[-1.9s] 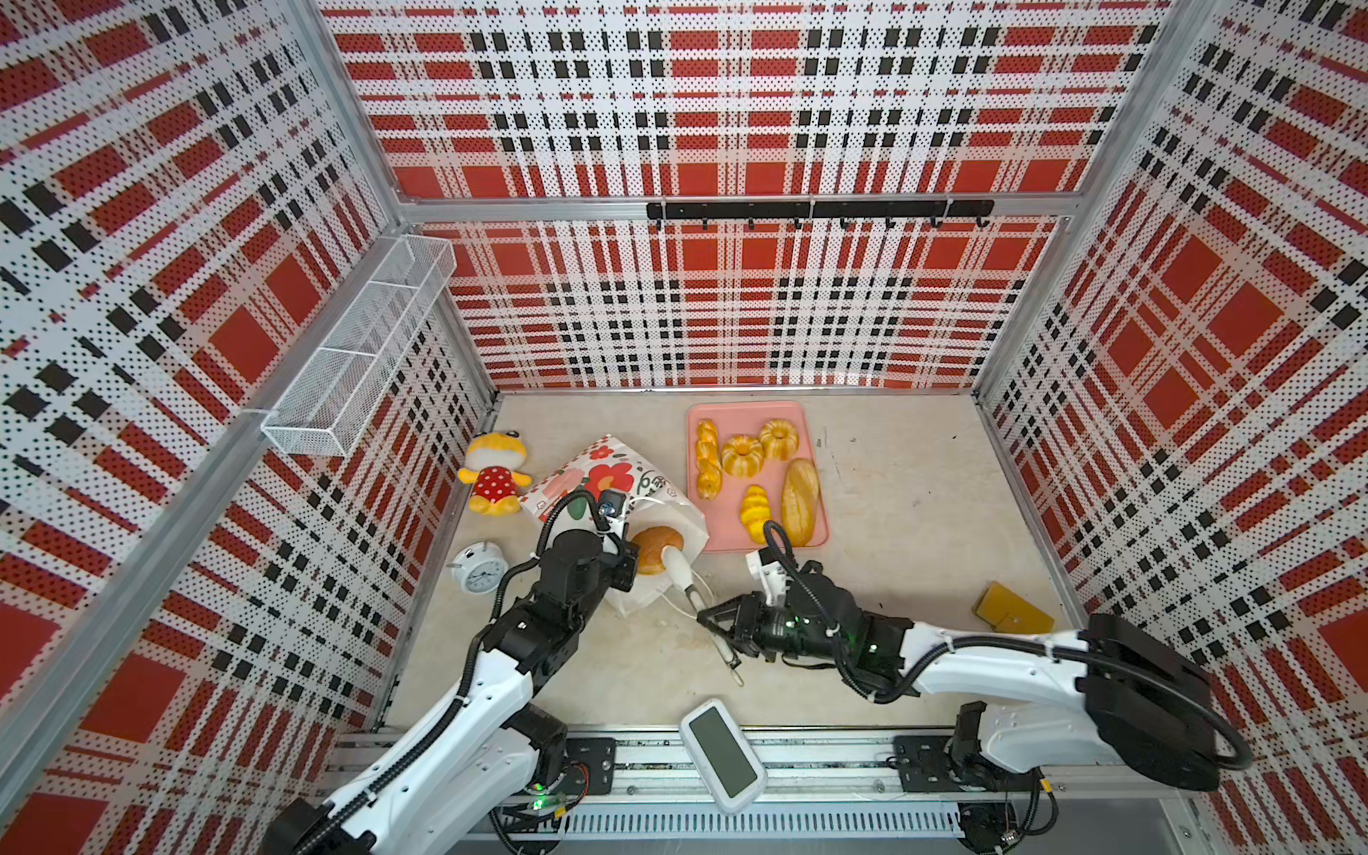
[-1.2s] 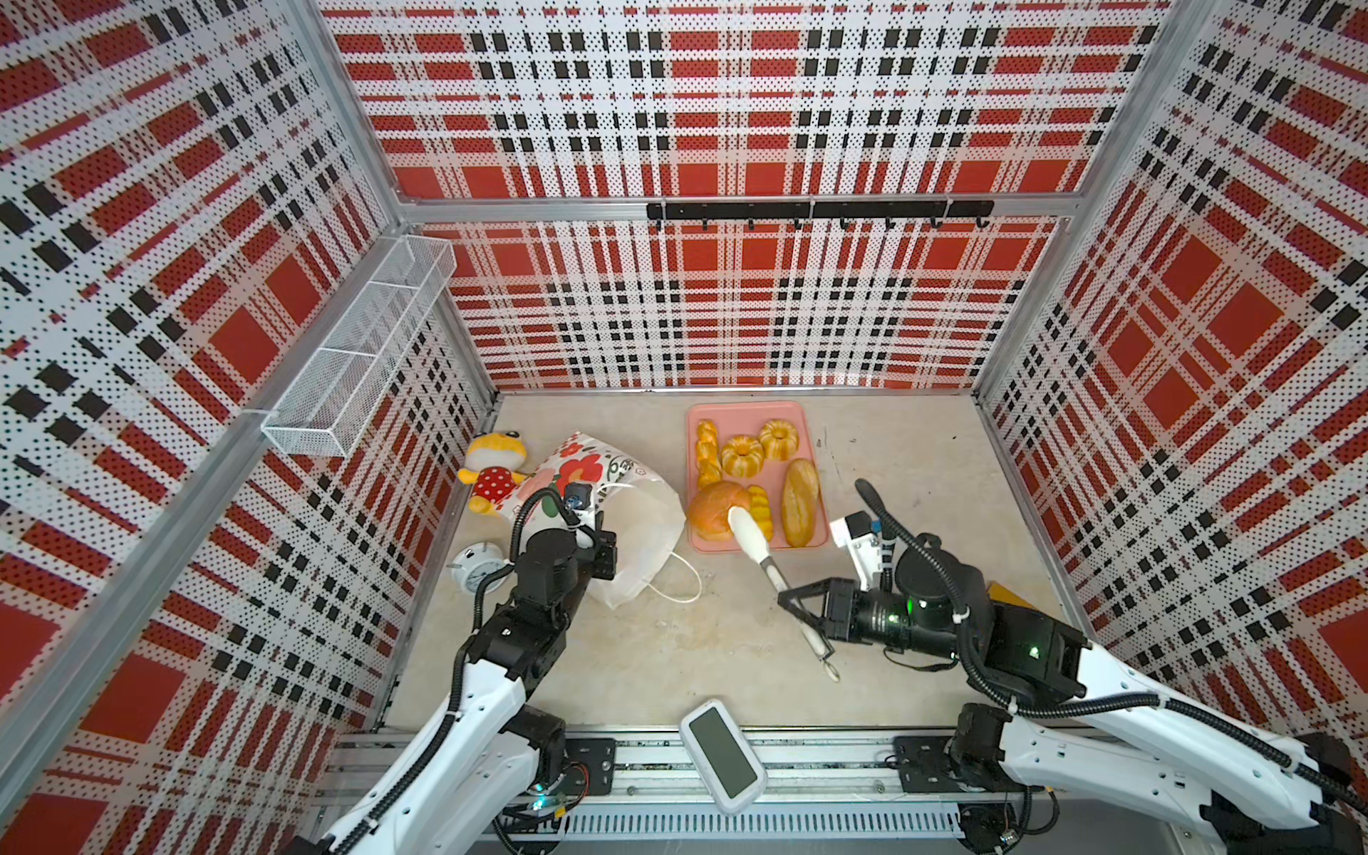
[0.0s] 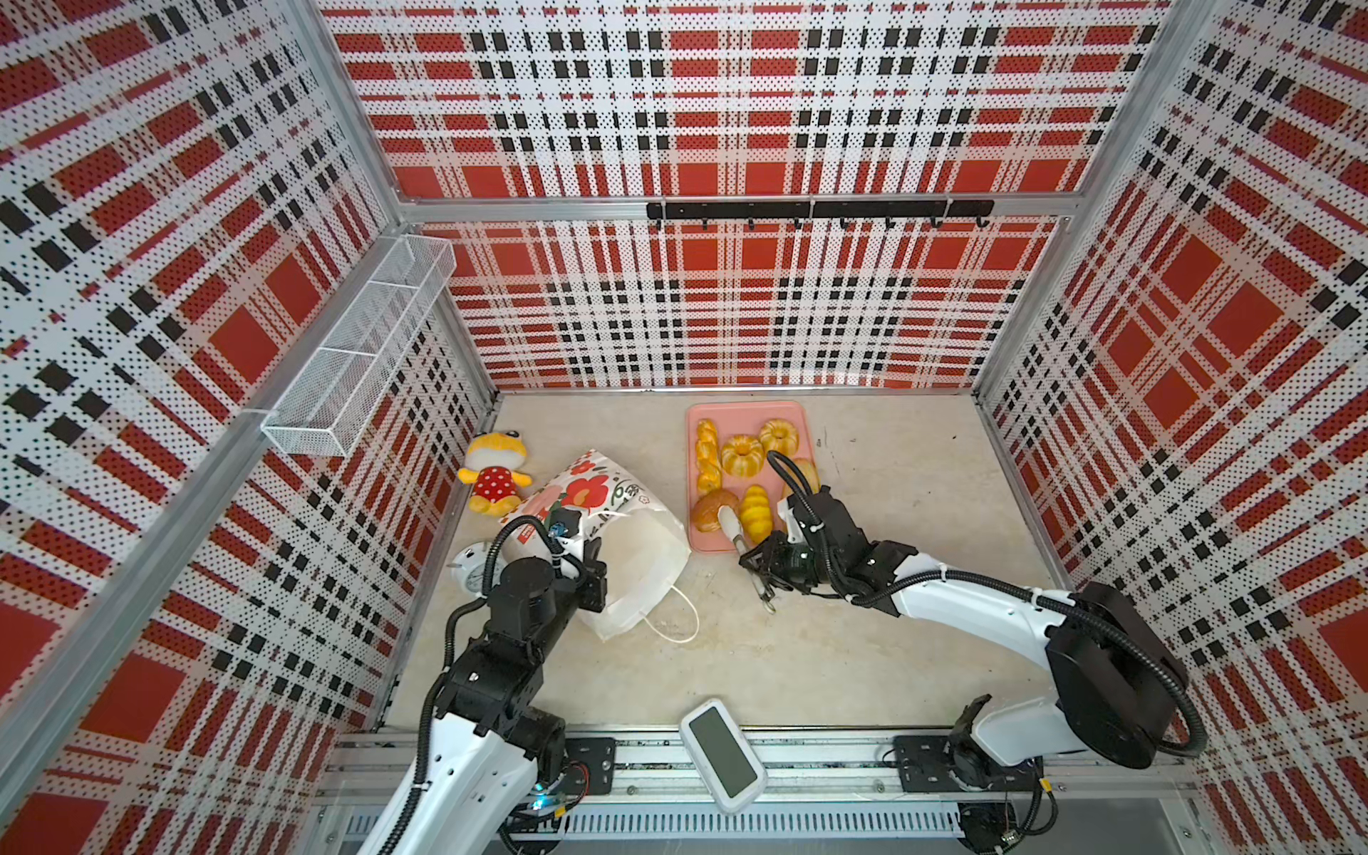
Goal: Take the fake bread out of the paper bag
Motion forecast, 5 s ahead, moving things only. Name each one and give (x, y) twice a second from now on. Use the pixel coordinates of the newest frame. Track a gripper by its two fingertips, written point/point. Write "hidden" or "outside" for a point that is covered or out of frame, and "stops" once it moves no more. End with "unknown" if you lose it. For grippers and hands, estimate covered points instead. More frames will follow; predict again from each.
floral paper bag: (613, 537) (613, 539) (613, 539) (613, 539) (614, 538) (616, 537) (611, 528) (604, 519) (595, 511) (609, 520) (622, 526)
white-tipped tongs: (746, 554) (748, 554) (754, 559) (764, 566) (760, 589) (692, 626) (662, 600) (633, 576) (622, 565) (642, 579) (667, 596)
robot's left gripper: (597, 541)/(598, 541) (601, 543)/(601, 543) (604, 544)/(604, 544) (604, 544)/(605, 544) (605, 546)/(605, 546) (612, 549)/(612, 549) (621, 543)/(622, 543) (626, 541)/(626, 541) stops
robot's right gripper: (742, 561)/(749, 565) (743, 559)/(750, 563) (749, 566)/(761, 573) (757, 566)/(771, 575) (765, 609)/(777, 611) (692, 637)/(705, 639) (635, 599)/(647, 609) (621, 568)/(632, 584) (609, 555)/(614, 564) (639, 577)/(643, 582) (666, 597)/(671, 600)

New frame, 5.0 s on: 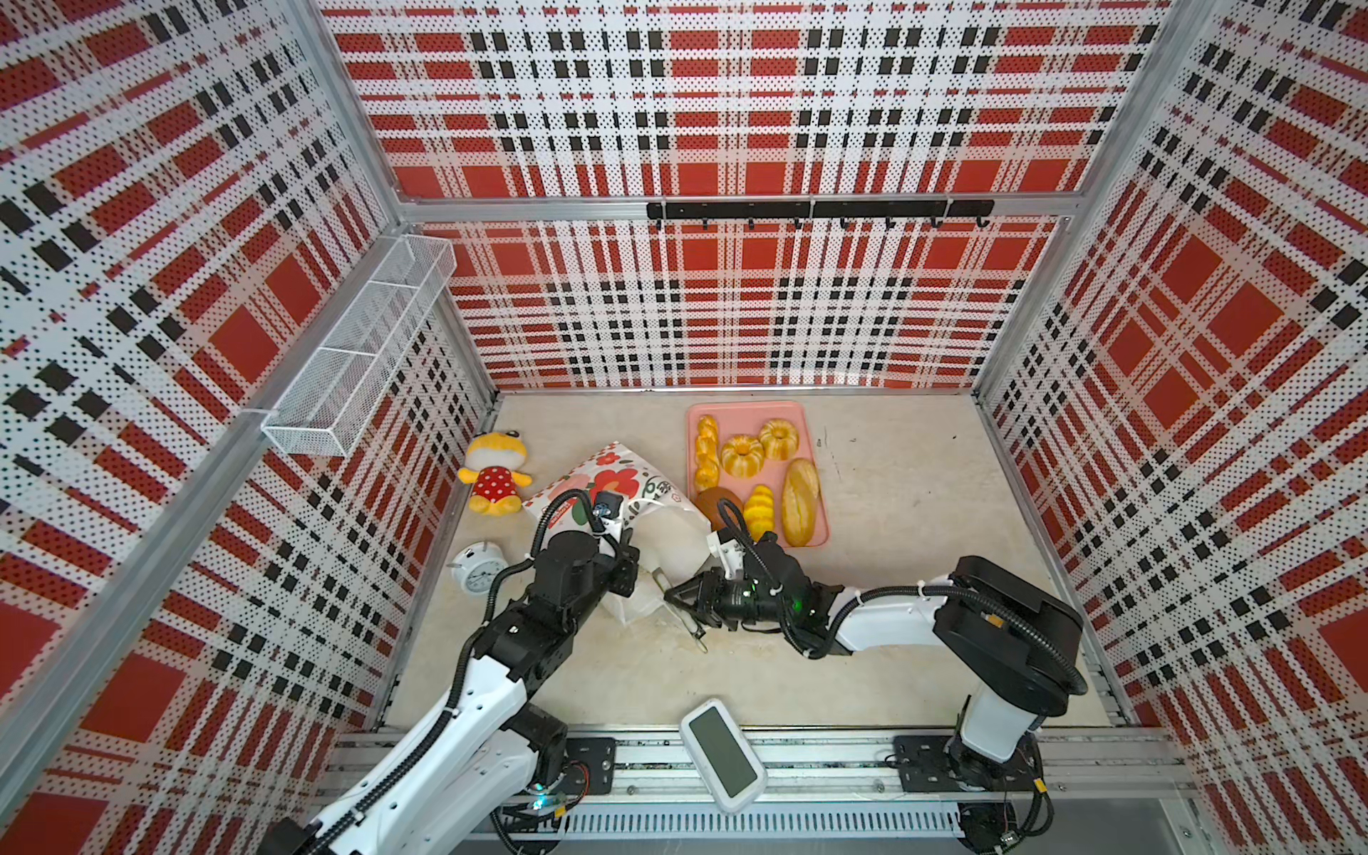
pale yellow bread roll: hidden (652, 569) (720, 565) (741, 522) (750, 468) (746, 463) (744, 438) (733, 446) (725, 456) (729, 466) (731, 466)
white-tipped tongs: (667, 596) (695, 603) (769, 603) (783, 551) (782, 485) (775, 478) (772, 453) (762, 463) (754, 472) (755, 476) (769, 475)
robot's right gripper: (666, 597)/(671, 600) (691, 608)/(696, 611) (762, 626)/(768, 626) (806, 504)/(813, 506) (780, 492)/(787, 495) (772, 484)/(778, 487) (770, 458)/(777, 461) (773, 457)/(779, 459) (749, 477)/(755, 479) (752, 483)/(767, 488) (766, 480)/(782, 486)

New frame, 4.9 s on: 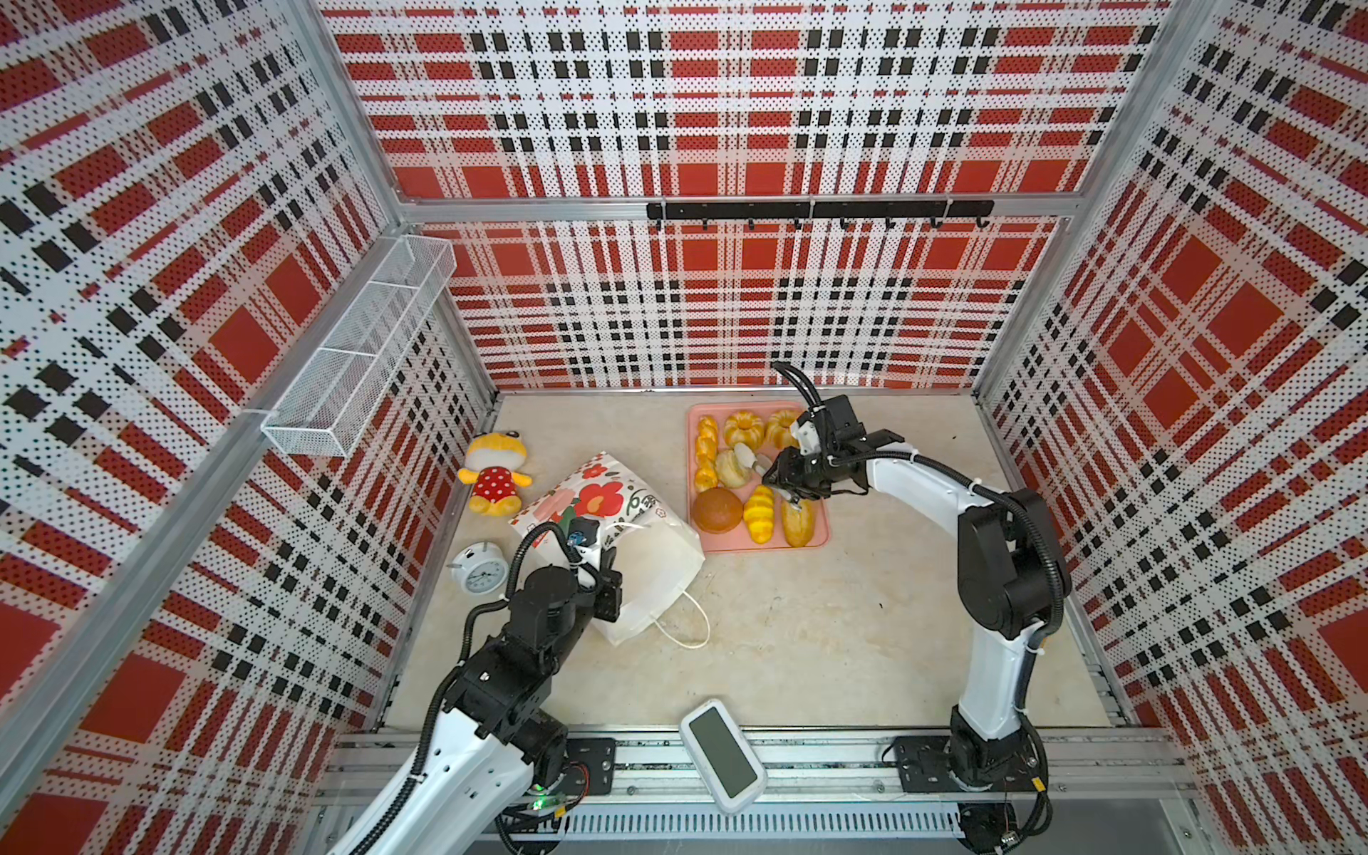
white-tipped tongs: (767, 475) (774, 477) (765, 478) (764, 479) (770, 480) (776, 481) (750, 479) (744, 479) (735, 483) (746, 489) (782, 485)
robot's right gripper: (763, 481)/(779, 488) (772, 483)/(787, 486) (755, 489)/(772, 489) (753, 492)/(769, 491) (759, 496)/(767, 495) (774, 489)/(784, 489) (750, 487)/(765, 486) (741, 488)/(759, 484) (735, 489)/(753, 484) (743, 494)/(757, 489) (782, 495)/(793, 491)

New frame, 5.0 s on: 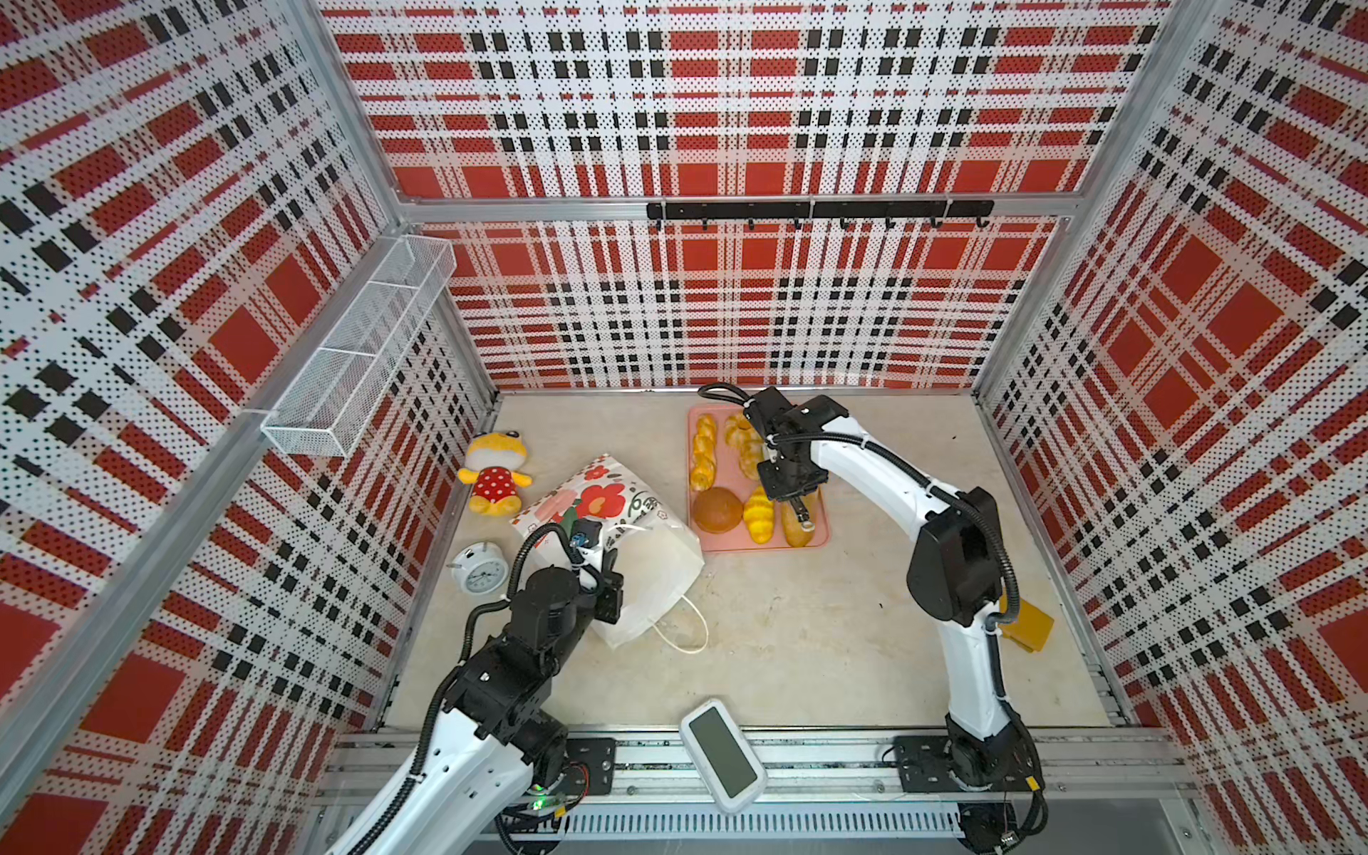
white-tipped tongs: (782, 485) (799, 475) (810, 466) (814, 455) (805, 441) (791, 454) (777, 484) (749, 520) (717, 557) (686, 595) (649, 575)
robot's right gripper: (782, 495)/(793, 491) (806, 490)/(821, 486) (818, 484)/(836, 480) (827, 477)/(840, 473) (805, 444)/(816, 442) (803, 463)/(813, 462) (781, 495)/(791, 495) (774, 510)/(784, 510) (760, 611)/(769, 609) (685, 621)/(700, 622) (643, 573)/(658, 580)

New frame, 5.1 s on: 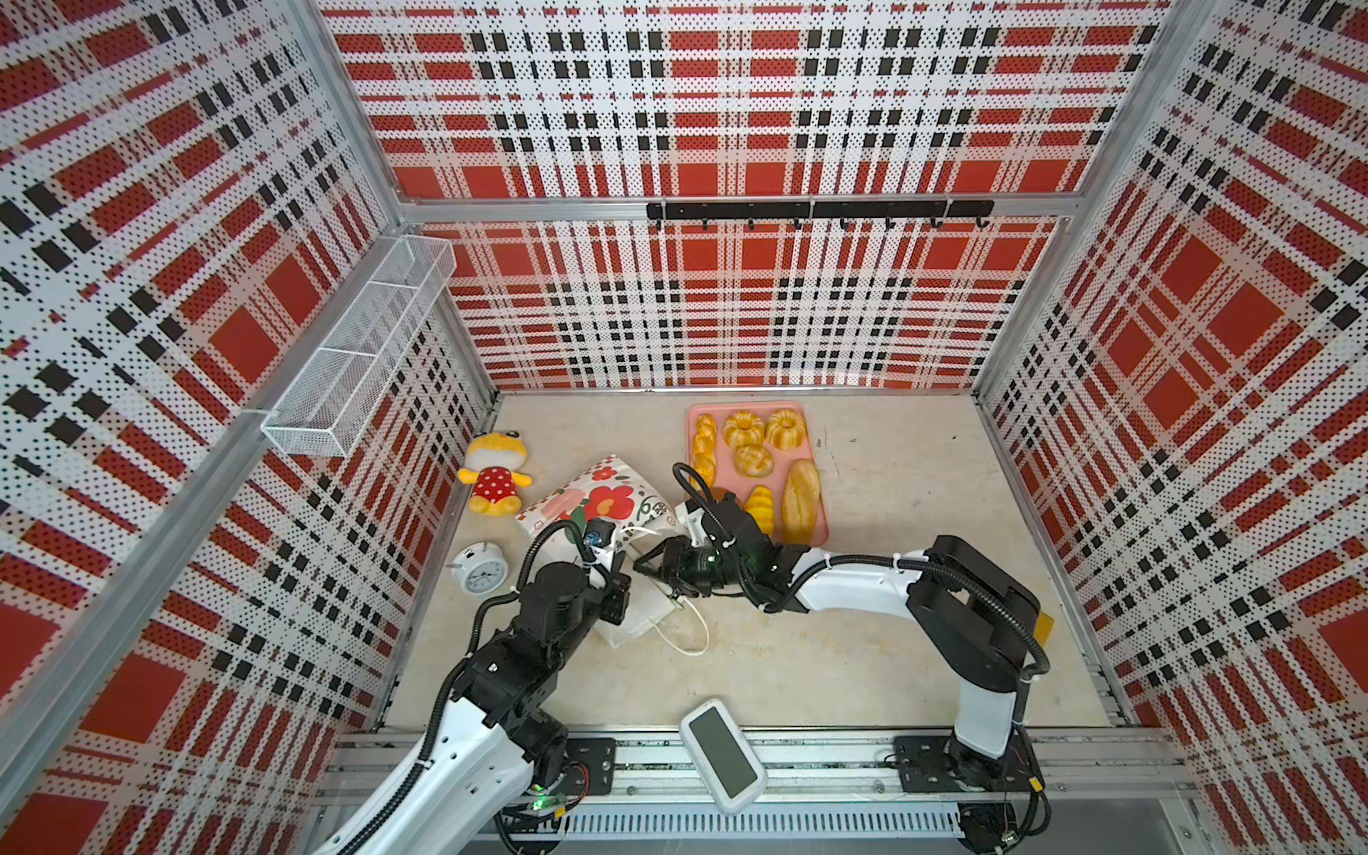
floral paper bag: (616, 541) (613, 539) (592, 534) (609, 537) (613, 536) (609, 532) (599, 525) (586, 518) (598, 526) (610, 532) (620, 535)
white-tipped tongs: (641, 569) (637, 569) (622, 558) (669, 571) (654, 591) (634, 609) (628, 576) (622, 559) (638, 578) (661, 607) (654, 623)
robot's right gripper: (635, 568)/(650, 576) (632, 569)/(647, 581) (618, 559)/(623, 563) (660, 572)/(665, 575) (650, 591)/(655, 594) (629, 615)/(634, 617) (619, 574)/(630, 582) (606, 552)/(611, 557) (635, 581)/(640, 584) (668, 597)/(674, 600) (650, 633)/(656, 633)

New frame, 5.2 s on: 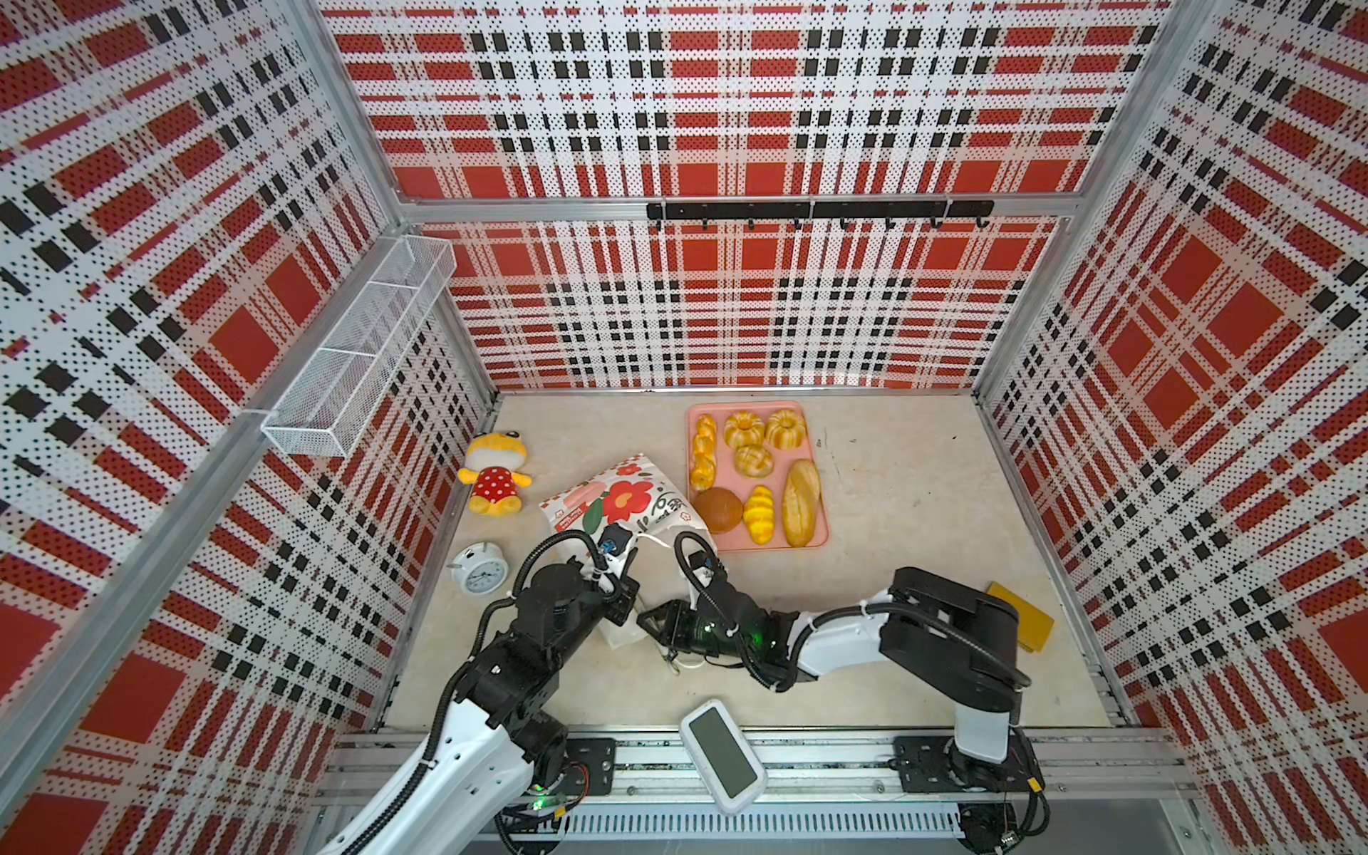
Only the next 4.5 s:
white-tipped tongs: (643, 626) (631, 603) (626, 581) (632, 587) (634, 574) (640, 569) (654, 576) (649, 590) (638, 586) (633, 569)
robot's right gripper: (639, 620)/(645, 622) (621, 596)/(626, 600) (616, 572)/(623, 581) (629, 584)/(638, 594) (633, 572)/(643, 583) (623, 554)/(628, 559) (654, 579)/(658, 582) (652, 582)/(656, 585) (622, 593)/(627, 596) (622, 565)/(628, 570)

